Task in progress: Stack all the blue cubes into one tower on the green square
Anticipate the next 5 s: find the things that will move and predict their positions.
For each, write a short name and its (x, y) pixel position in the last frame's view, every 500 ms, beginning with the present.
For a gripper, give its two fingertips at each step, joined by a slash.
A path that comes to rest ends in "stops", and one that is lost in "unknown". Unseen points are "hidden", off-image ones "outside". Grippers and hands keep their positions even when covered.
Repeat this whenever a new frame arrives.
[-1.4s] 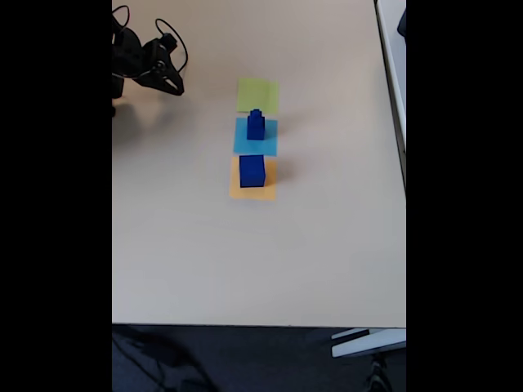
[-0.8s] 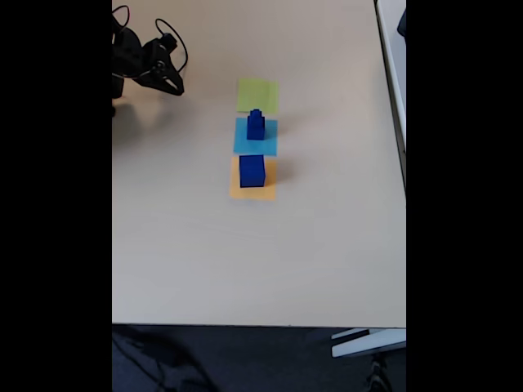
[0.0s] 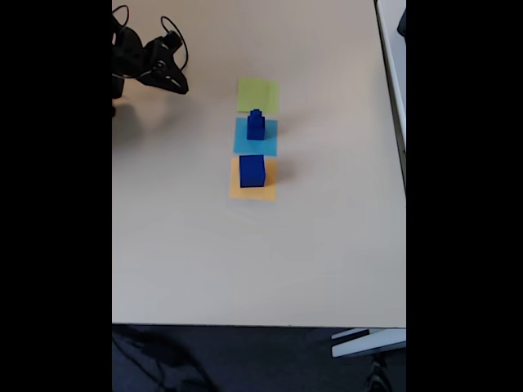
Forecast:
gripper: (185, 95)/(185, 95) (198, 78)/(198, 78) (219, 65)/(219, 65) (250, 53)/(250, 53) (259, 68)/(259, 68) (271, 77)/(271, 77) (262, 100)/(262, 104) (254, 111)/(250, 137) (253, 133)/(251, 161) (253, 143)/(251, 171) (249, 152)/(249, 179)

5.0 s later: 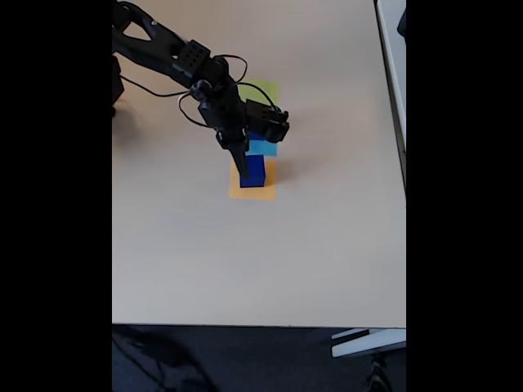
large blue cube: (252, 171) (252, 171) (254, 171) (254, 171) (253, 170) (263, 139) (279, 70) (276, 58) (269, 60) (263, 65) (264, 80)
gripper: (249, 152)/(249, 179) (247, 158)/(247, 184) (247, 163)/(247, 182) (248, 163)/(248, 180) (247, 160)/(248, 176) (254, 134)/(256, 150) (269, 58)/(273, 71) (276, 13)/(277, 30) (270, 30)/(273, 45) (255, 57)/(258, 72) (261, 69)/(261, 84)

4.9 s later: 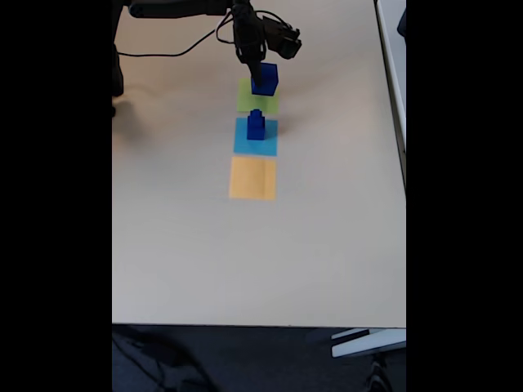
gripper: (260, 69)/(261, 84) (256, 72)/(256, 87) (258, 76)/(257, 91) (257, 77)/(256, 92) (256, 77)/(255, 92) (255, 74)/(254, 90) (251, 78)/(250, 96) (251, 80)/(250, 101) (261, 73)/(260, 98) (271, 69)/(270, 94) (274, 64)/(274, 89)

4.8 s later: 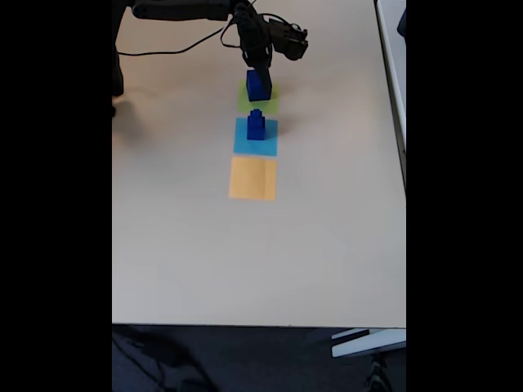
gripper: (272, 69)/(272, 94) (273, 65)/(274, 91) (271, 66)/(273, 92) (268, 73)/(270, 98) (272, 75)/(273, 100) (282, 69)/(288, 93) (289, 72)/(296, 94) (273, 92)/(278, 112) (266, 97)/(269, 113) (260, 104)/(264, 119) (258, 107)/(261, 121)

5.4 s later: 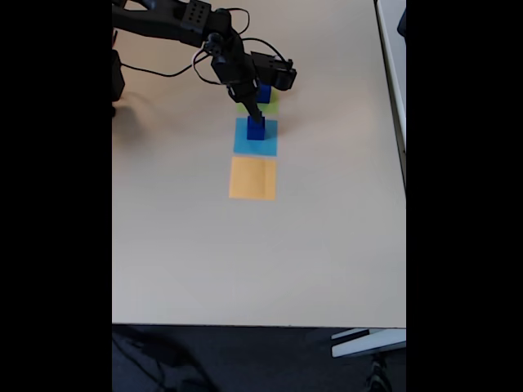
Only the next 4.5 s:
tiny blue cube: (256, 114) (256, 114) (256, 114) (256, 114) (256, 114) (257, 109) (257, 101) (257, 94) (260, 86) (262, 78)
gripper: (257, 108)/(260, 120) (257, 109)/(260, 121) (259, 109)/(262, 122) (259, 110)/(261, 121) (258, 110)/(260, 119) (258, 110)/(259, 114) (258, 110)/(258, 112) (261, 93)/(261, 95) (270, 70)/(270, 72) (270, 72)/(270, 74)

